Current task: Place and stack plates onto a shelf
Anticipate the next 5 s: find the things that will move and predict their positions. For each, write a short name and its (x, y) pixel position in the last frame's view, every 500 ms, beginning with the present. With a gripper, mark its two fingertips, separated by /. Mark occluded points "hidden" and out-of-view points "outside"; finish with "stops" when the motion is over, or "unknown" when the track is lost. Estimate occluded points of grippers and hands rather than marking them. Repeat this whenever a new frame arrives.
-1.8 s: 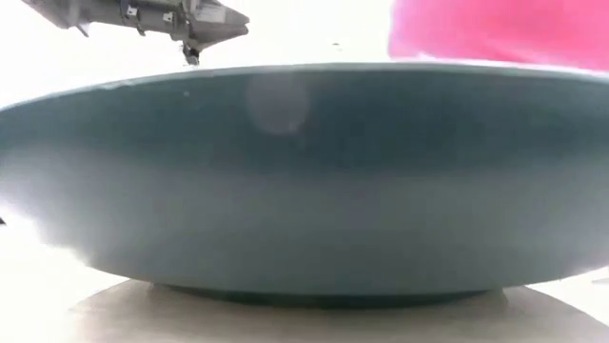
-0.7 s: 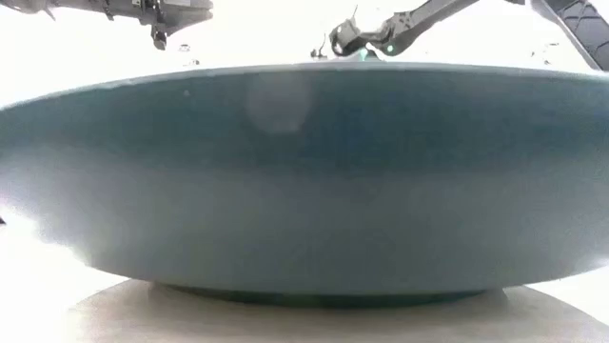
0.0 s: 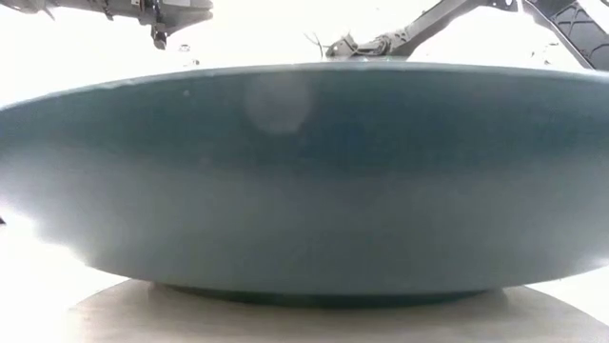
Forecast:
robot's left gripper: (216, 16)/(216, 6) (216, 16)/(216, 7) (215, 28)/(215, 19) (189, 75)/(193, 71) (146, 164)/(149, 166) (143, 197)/(146, 201) (127, 215)/(130, 218) (145, 185)/(146, 185) (214, 81)/(214, 82) (257, 87)/(258, 87) (266, 111)/(266, 112)
robot's right gripper: (294, 120)/(295, 120) (292, 116)/(294, 117) (303, 43)/(304, 48) outside outside outside outside outside outside/(424, 2) stops

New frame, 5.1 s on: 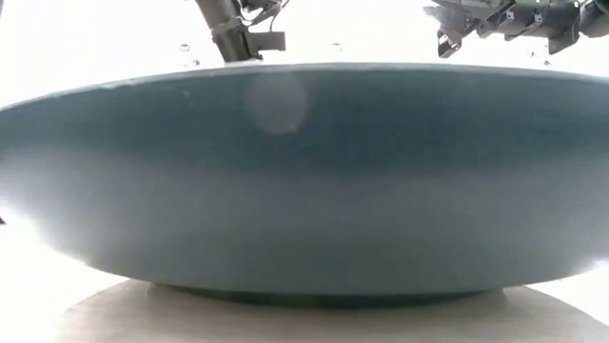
robot's left gripper: (266, 111)/(266, 112) (265, 109)/(266, 112) (259, 52)/(263, 51) (266, 81)/(270, 81) (260, 127)/(265, 126) (252, 80)/(258, 78) (265, 6)/outside outside (256, 7)/outside stops
robot's right gripper: outside/(424, 6) outside/(424, 9) outside/(425, 10) (431, 1)/(423, 12) (428, 5)/(419, 16) (428, 10)/(420, 20) (421, 45)/(414, 54) (404, 97)/(397, 105) (376, 145)/(373, 151) (367, 182)/(367, 184) (369, 185)/(370, 188)

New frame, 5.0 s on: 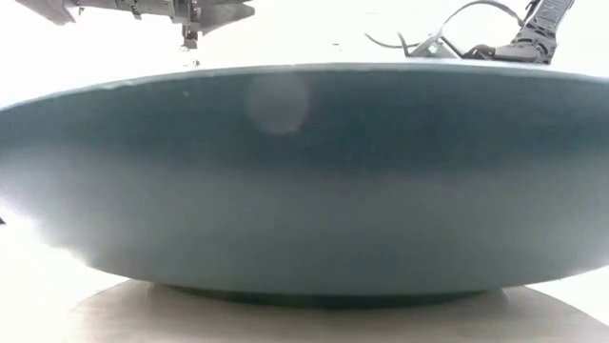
purple plate: hidden hidden hidden hidden hidden (338, 100) (343, 42) (310, 29) hidden hidden hidden
robot's left gripper: (256, 9)/outside (256, 11)/outside (256, 12)/outside (257, 17)/(259, 3) (257, 21)/(259, 7) (257, 21)/(259, 7) (251, 5)/outside outside outside outside outside
robot's right gripper: (368, 184)/(370, 187) (370, 186)/(371, 188) (372, 193)/(374, 196) (372, 215)/(374, 217) (367, 204)/(367, 204) (356, 130)/(356, 130) (348, 43)/(348, 43) (338, 27)/(338, 27) (302, 86)/(302, 86) (298, 106)/(300, 107) (304, 49)/(309, 54)

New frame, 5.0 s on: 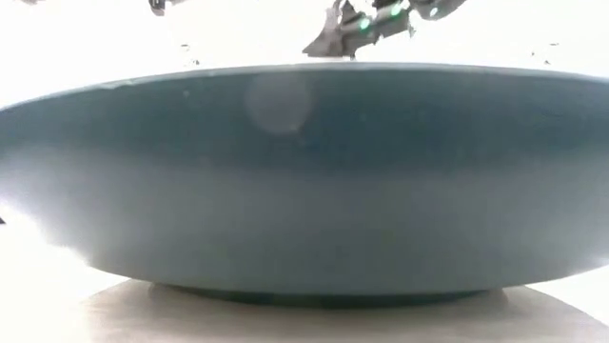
teal plate: (324, 179) (324, 179) (324, 179) (324, 179) (324, 179) (324, 179) (324, 179) (313, 177) (249, 143) (290, 39) (285, 62)
robot's left gripper: outside outside (316, 69)/(316, 48) (311, 117)/(313, 96) (310, 126)/(313, 106) (312, 125)/(314, 105) (309, 147)/(313, 122) (285, 227)/(287, 207) (272, 209)/(272, 208) (271, 59)/(271, 59) (255, 61)/(255, 60)
robot's right gripper: (304, 49)/(309, 54) outside (394, 19)/(394, 27) (402, 31)/(400, 40) (402, 31)/(400, 41) (402, 32)/(400, 42) (402, 33)/(400, 42) (402, 34)/(399, 43) (401, 47)/(398, 55) (403, 44)/(401, 52) (405, 40)/(402, 48)

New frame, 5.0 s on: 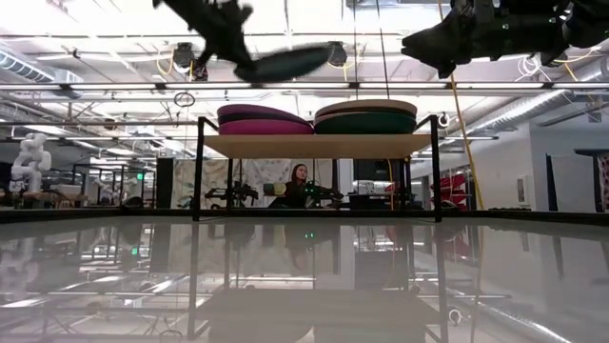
teal plate: (285, 64) (266, 111) stops
robot's left gripper: (255, 65)/(255, 64) (239, 105)/(241, 104) (239, 89)/(248, 83) (232, 4)/outside (211, 5)/outside (188, 45)/(187, 38) (176, 72)/(174, 66) (176, 87)/(175, 82) (174, 94)/(174, 94) (173, 103)/(173, 103) (173, 103)/(173, 103)
robot's right gripper: (405, 40)/(402, 48) (405, 41)/(402, 49) (411, 29)/(408, 38) (452, 10)/(448, 19) (486, 24)/(485, 25) (486, 26)/(486, 26) (458, 80)/(458, 80) (456, 101)/(456, 101) (456, 110)/(456, 110) (456, 105)/(456, 105) (456, 101)/(456, 101)

